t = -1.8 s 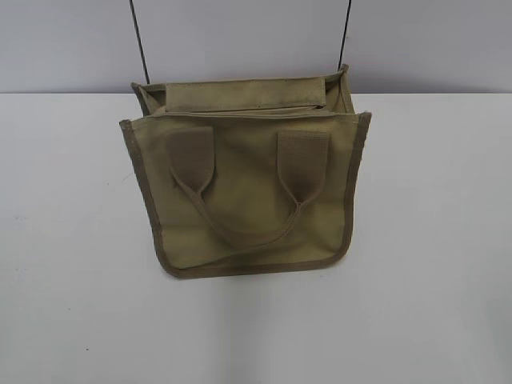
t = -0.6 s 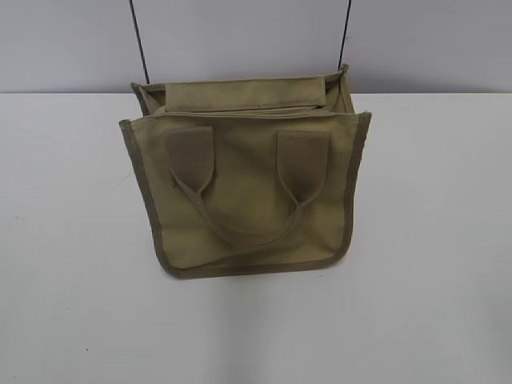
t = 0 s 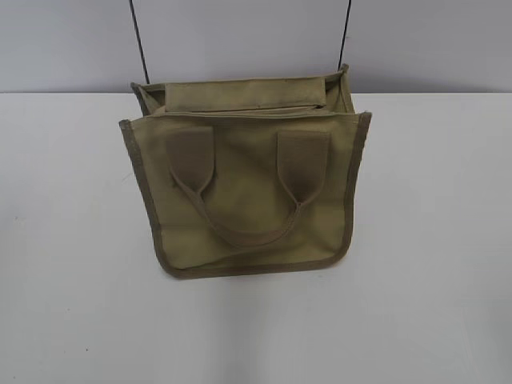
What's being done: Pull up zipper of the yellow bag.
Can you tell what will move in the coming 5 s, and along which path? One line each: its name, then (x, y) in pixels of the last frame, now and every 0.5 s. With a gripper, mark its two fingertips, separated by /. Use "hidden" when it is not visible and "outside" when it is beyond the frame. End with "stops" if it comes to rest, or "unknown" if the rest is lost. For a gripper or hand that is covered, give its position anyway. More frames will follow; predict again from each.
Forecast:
robot's left gripper: outside outside (57, 157)/(87, 168) (126, 174)/(142, 189) (147, 167)/(160, 182) (156, 150)/(166, 161) (162, 161)/(170, 170) (165, 164)/(165, 164) (146, 151)/(146, 151) (118, 119)/(118, 119) (108, 91)/(108, 91)

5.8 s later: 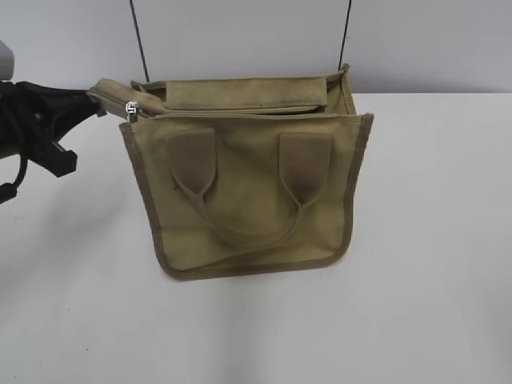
yellow canvas bag: (246, 170) (243, 168) (242, 168) (242, 168) (242, 168) (241, 168) (238, 166) (236, 165) (238, 166) (243, 168) (247, 170)
robot's left gripper: (96, 102)/(96, 102) (86, 88)/(86, 88) (86, 87)/(86, 87) (82, 79)/(82, 79) (81, 76)/(81, 76) (81, 76)/(81, 76) (81, 73)/(81, 73) (87, 65)/(87, 65) (87, 70)/(87, 70) (82, 74)/(82, 74) (83, 80)/(83, 80)
robot's right gripper: outside outside (479, 140)/outside (221, 97)/(273, 98) (74, 86)/(125, 88) (83, 102)/(132, 107) (99, 102)/(134, 112) (112, 99)/(123, 104) (118, 118)/(124, 120) (127, 102)/(127, 102) (158, 106)/(158, 106)

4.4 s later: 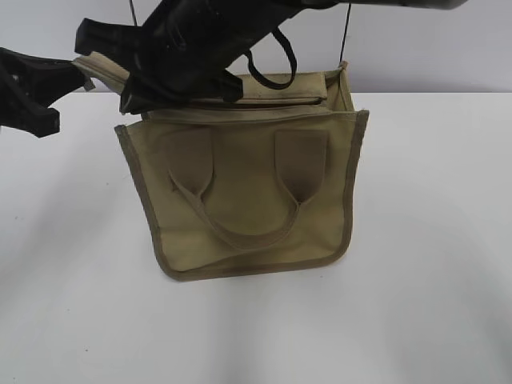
robot's left gripper: (82, 73)/(82, 73) (81, 77)/(81, 77) (90, 88)/(90, 88) (88, 89)/(88, 89) (85, 91)/(85, 91) (88, 89)/(88, 89) (57, 104)/(94, 113) (72, 150)/(101, 144) outside outside outside
robot's right gripper: (123, 109)/(123, 109) (154, 104)/(154, 104) (179, 91)/(179, 91) (235, 95)/(235, 95) (312, 105)/(312, 105) (332, 105)/(333, 105) (334, 47)/(375, 54) outside outside outside outside

